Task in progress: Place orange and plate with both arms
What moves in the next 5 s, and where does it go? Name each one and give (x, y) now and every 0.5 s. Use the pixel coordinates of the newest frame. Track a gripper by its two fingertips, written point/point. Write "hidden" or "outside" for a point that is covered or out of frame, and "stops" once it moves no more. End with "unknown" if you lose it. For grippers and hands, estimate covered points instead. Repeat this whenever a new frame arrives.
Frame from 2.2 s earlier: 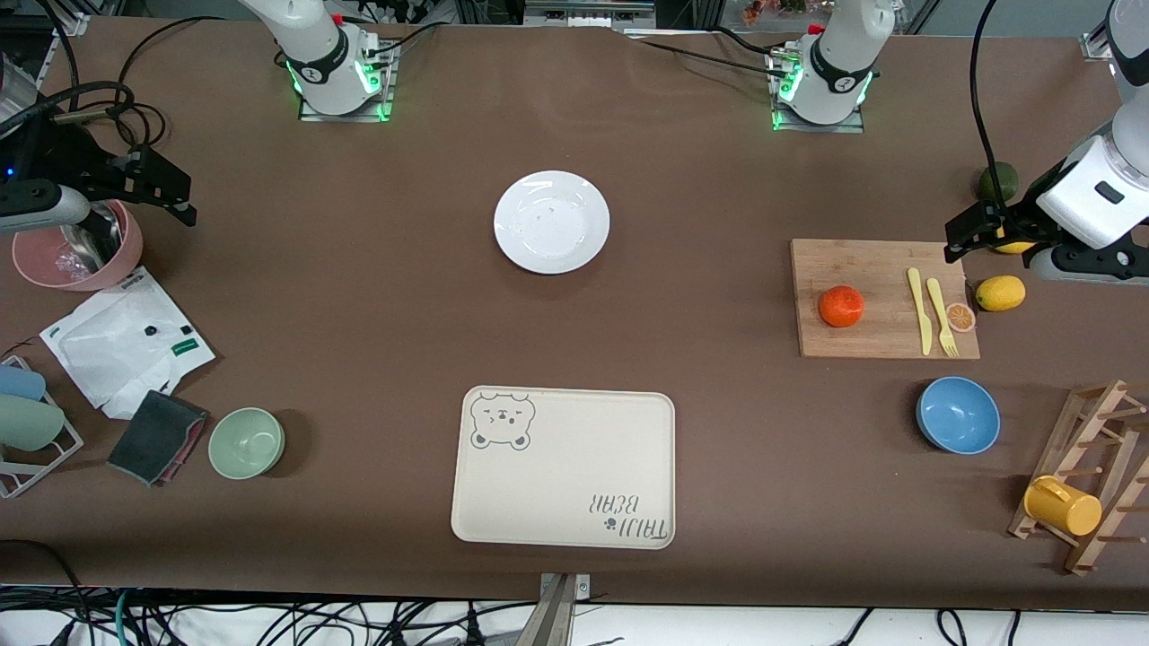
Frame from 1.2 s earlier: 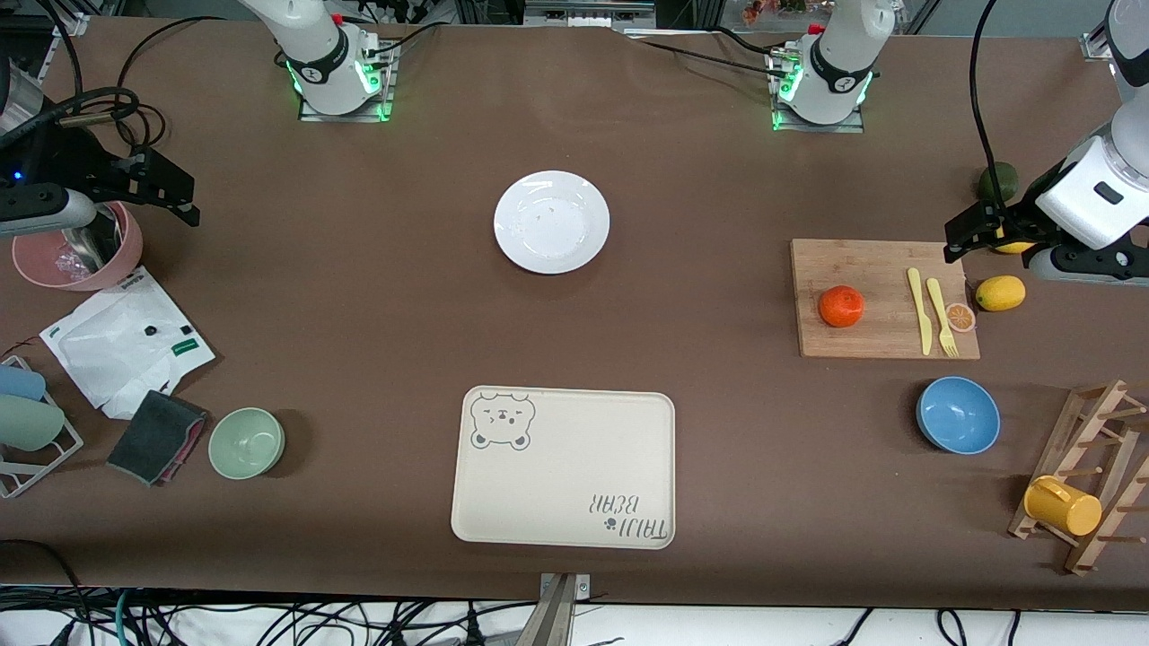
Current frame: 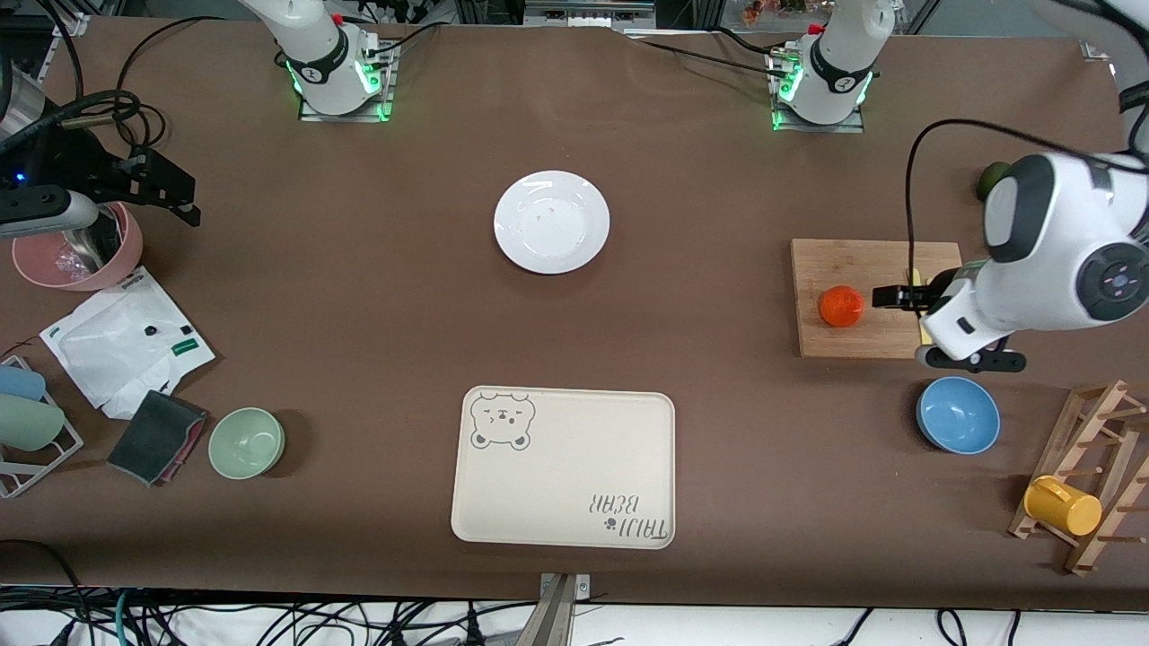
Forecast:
orange: (840, 307) (840, 307) (840, 307) (837, 306) (806, 296) (664, 232) (570, 196) hidden hidden (549, 221) (549, 221)
robot's left gripper: (877, 301)/(933, 304) (840, 307)/(889, 310) (822, 304)/(868, 307) (823, 303)/(861, 306) (790, 293)/(830, 296) (649, 235)/(688, 229) (552, 190)/(588, 178) (537, 220)/(569, 207) (531, 237)/(571, 221) (572, 242)/(617, 221) (670, 286)/(723, 278)
robot's right gripper: (117, 231)/(194, 220) (117, 231)/(194, 220) (117, 231)/(194, 220) (118, 231)/(194, 220) (119, 231)/(195, 220) (132, 251)/(206, 240) (167, 313)/(232, 298) (246, 338)/(297, 322) (322, 359)/(359, 342) (404, 345)/(435, 330) (452, 318)/(477, 305)

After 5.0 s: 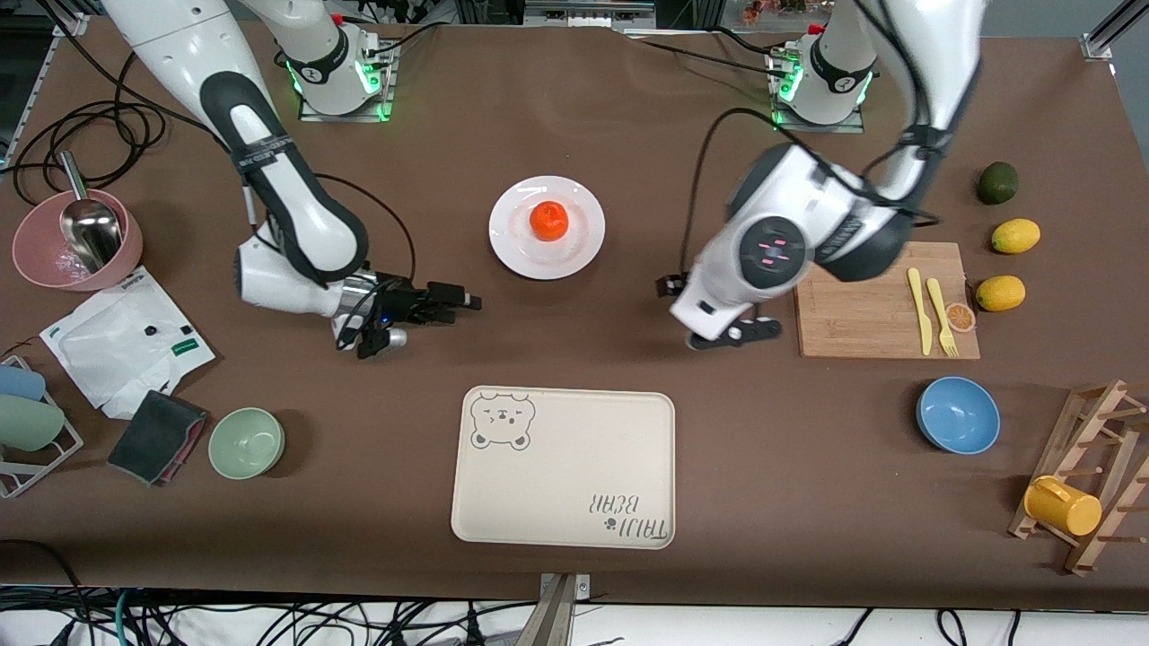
orange: (549, 221) (549, 221) (549, 221) (549, 221) (549, 221) (551, 221) (555, 220) (560, 220) (563, 222) (573, 239) (584, 288)
white plate: (548, 228) (548, 228) (548, 228) (548, 228) (548, 228) (549, 227) (553, 225) (556, 225) (558, 226) (565, 241) (576, 289)
robot's left gripper: (672, 287)/(725, 278) (808, 302)/(867, 310) (910, 266)/(978, 276) (924, 252)/(995, 260) (934, 232)/(1006, 239) (932, 231)/(1003, 237) (935, 229)/(1006, 235) (934, 227)/(1005, 234) (934, 221)/(1005, 227) (931, 220)/(1002, 226) (943, 214)/(1016, 221)
robot's right gripper: (453, 318)/(478, 305) (485, 284)/(507, 270) (491, 266)/(511, 253) (491, 255)/(512, 240) (489, 246)/(510, 232) (500, 240)/(514, 230) (504, 238)/(513, 231) (507, 236)/(510, 233) (508, 234)/(509, 233) (511, 242)/(512, 241) (523, 282)/(524, 281)

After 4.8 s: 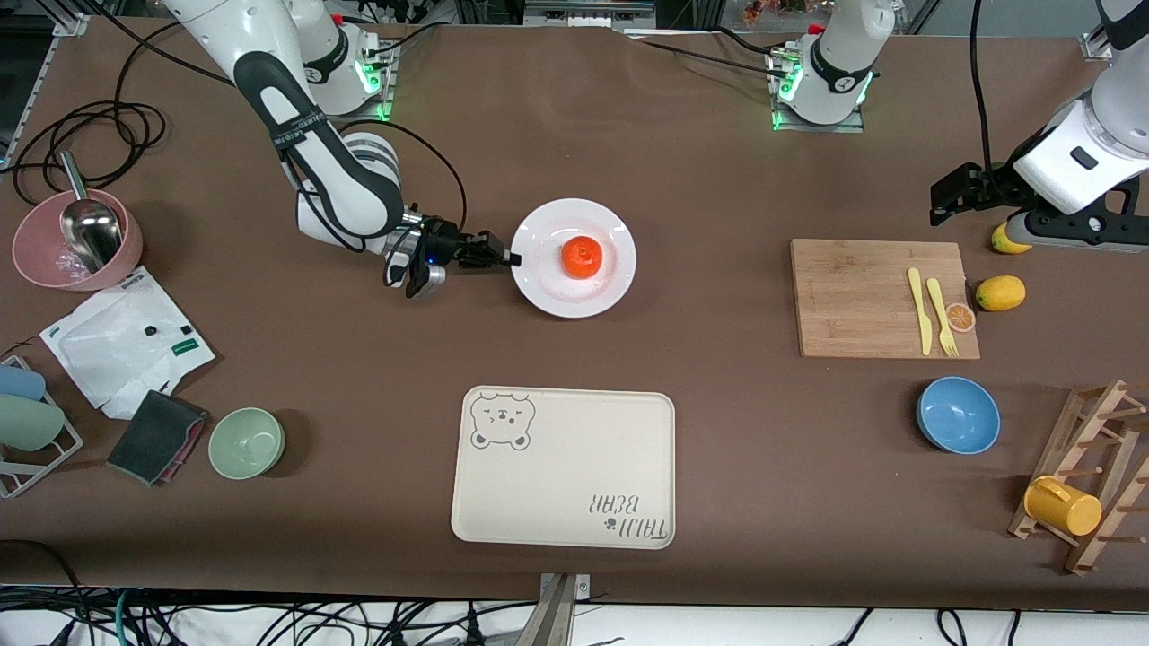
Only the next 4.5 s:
orange: (582, 257) (587, 329) (581, 402) (581, 440) (582, 455) stops
white plate: (573, 258) (580, 329) (573, 404) (572, 441) stops
robot's left gripper: (936, 218)/(1008, 224) (954, 214)/(1027, 219) (983, 213)/(1056, 213) (986, 213)/(1059, 213) (982, 213)/(1055, 213) (979, 219)/(1051, 220) (976, 239)/(1047, 240) stops
robot's right gripper: (520, 263)/(520, 262) (520, 329)/(521, 329) (512, 410)/(512, 409) (515, 442)/(516, 441) (515, 443)/(518, 442) (504, 447)/(521, 436) (467, 428)/(494, 406) (384, 339)/(419, 305) (268, 250)/(320, 225) (158, 199)/(227, 183)

